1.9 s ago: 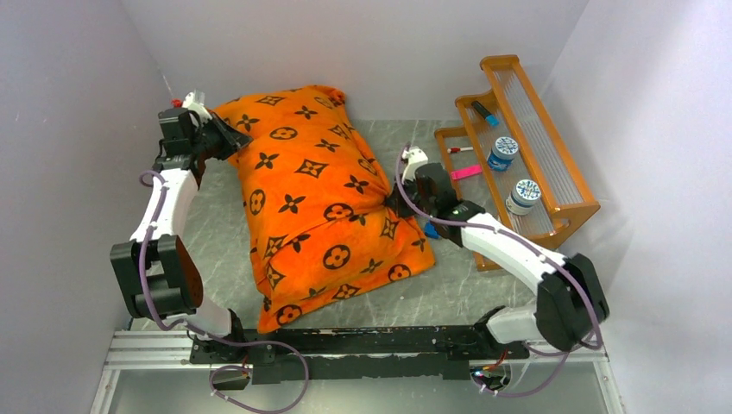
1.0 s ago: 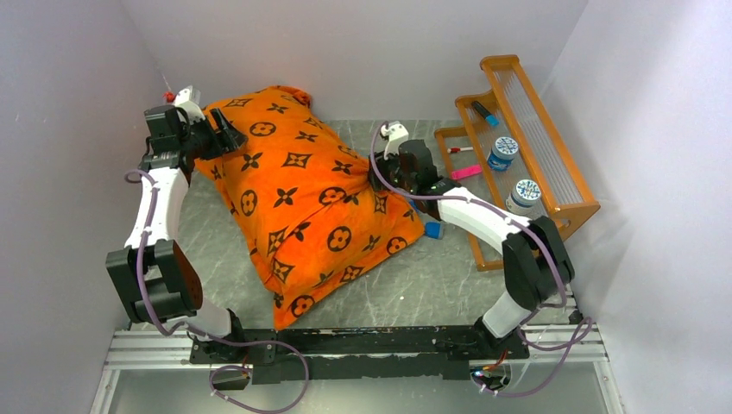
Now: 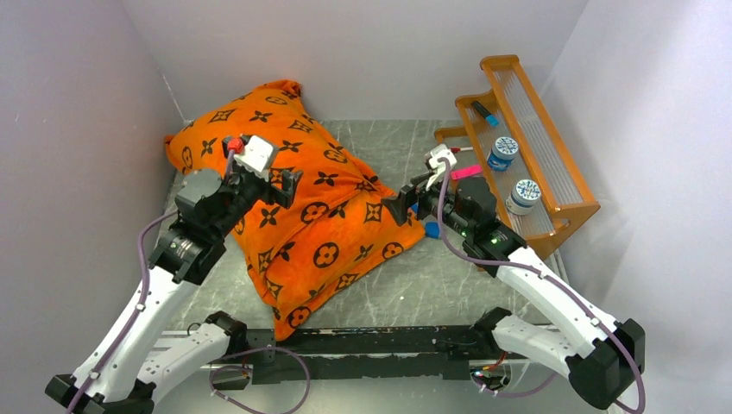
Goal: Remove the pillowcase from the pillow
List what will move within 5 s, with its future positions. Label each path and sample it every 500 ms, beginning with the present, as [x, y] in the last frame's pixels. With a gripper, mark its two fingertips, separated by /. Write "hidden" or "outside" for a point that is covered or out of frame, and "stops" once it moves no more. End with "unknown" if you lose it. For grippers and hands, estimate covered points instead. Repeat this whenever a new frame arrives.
robot's left gripper: [266, 149]/[301, 170] [291, 195]/[316, 219] [291, 206]/[316, 229] [267, 198]/[299, 214] [259, 198]/[292, 211] [264, 200]/[293, 212] [263, 200]/[292, 212] [265, 202]/[293, 214] [268, 204]/[296, 215] stops
robot's right gripper: [382, 198]/[409, 180] [360, 236]/[381, 209] [357, 247]/[375, 217] [347, 251]/[362, 220] [321, 245]/[329, 208] [307, 251]/[306, 214] [301, 244]/[301, 208] [311, 231]/[311, 230] [326, 245]/[326, 244] [335, 259]/[335, 257] [329, 231]/[356, 207]

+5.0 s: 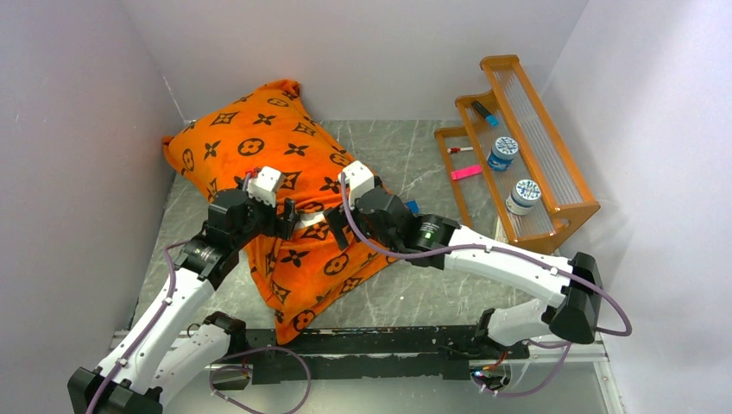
robot's left gripper: [271, 203]/[299, 215] [272, 204]/[299, 216] [272, 203]/[300, 216] [273, 203]/[300, 217] [278, 203]/[305, 218] [300, 200]/[324, 216] [328, 204]/[350, 216] [347, 224]/[376, 235] [341, 209]/[370, 218] [338, 205]/[368, 215] [337, 209]/[359, 217]
robot's right gripper: [330, 227]/[360, 206] [335, 214]/[369, 208] [342, 205]/[374, 205] [359, 216]/[388, 218] [375, 223]/[390, 226] [376, 223]/[378, 223] [374, 225]/[375, 225] stops

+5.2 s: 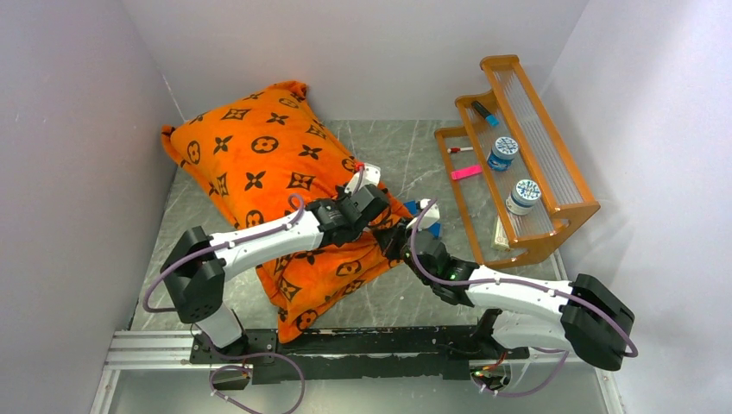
robot's right gripper: [376, 232]/[376, 232] [384, 230]/[385, 230] [376, 227]/[389, 228] [355, 201]/[382, 201] [363, 216]/[384, 216] [385, 225]/[390, 227] [381, 220]/[393, 222] [364, 205]/[383, 206] [356, 213]/[377, 213] [372, 225]/[384, 225] [368, 227]/[376, 228]

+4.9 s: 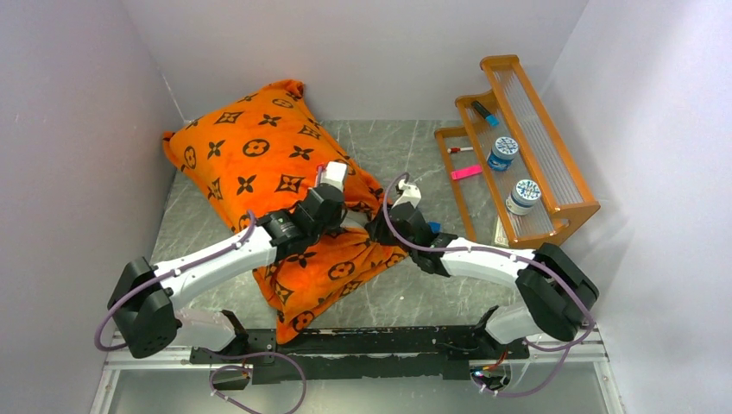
robot's left gripper: [334, 211]/[335, 212] [337, 216]/[356, 223] [356, 220]/[380, 233] [344, 215]/[370, 226] [337, 210]/[364, 218] [339, 211]/[363, 218] [348, 211]/[348, 211] [340, 208]/[340, 208] stops
robot's right gripper: [369, 227]/[378, 228] [366, 227]/[370, 226] [366, 227]/[369, 226] [367, 227]/[369, 227] [369, 227]/[370, 226] [370, 227]/[371, 227] [374, 224]/[375, 225] [379, 221]/[381, 221] [378, 220]/[384, 219] [357, 243]/[366, 221] [334, 247]/[335, 219]

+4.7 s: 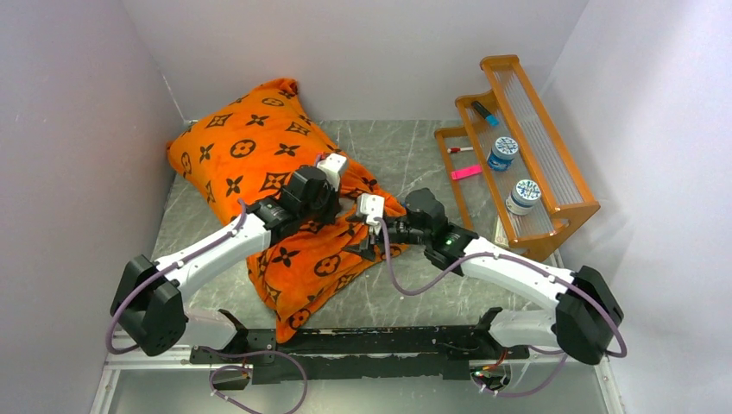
robot's right gripper: [342, 247]/[346, 220] [333, 247]/[334, 220] [337, 248]/[337, 247] [340, 275]/[340, 274] [325, 295]/[321, 271] [300, 268]/[295, 240] [293, 251]/[292, 245] [305, 284]/[305, 283] [313, 288]/[313, 287] [304, 301]/[310, 267] [321, 277]/[342, 247]

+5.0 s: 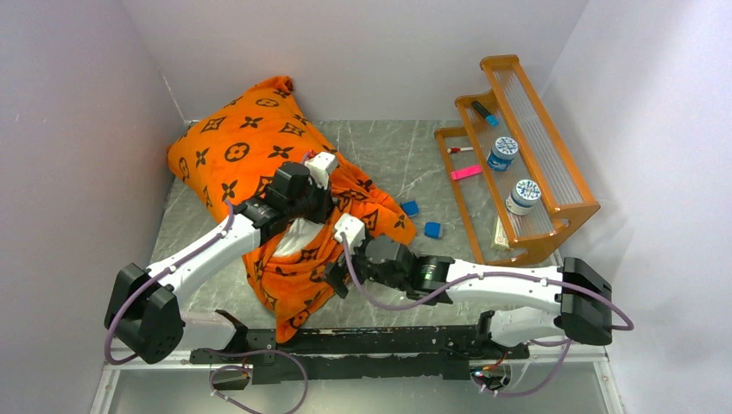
robot's left gripper: [334, 208]/[334, 208] [334, 208]/[334, 208] [334, 208]/[334, 208] [333, 208]/[334, 208] [333, 208]/[334, 209] [332, 211]/[333, 211] [331, 211]/[331, 211] [330, 205]/[346, 212] [352, 203]/[380, 220] [359, 216]/[386, 231] [352, 212]/[381, 225]
robot's right gripper: [321, 276]/[342, 247] [343, 215]/[374, 207] [340, 205]/[370, 202] [338, 200]/[365, 199] [360, 206]/[370, 206] [375, 214]/[376, 214] [381, 222]/[381, 222] [383, 224]/[383, 224] stops

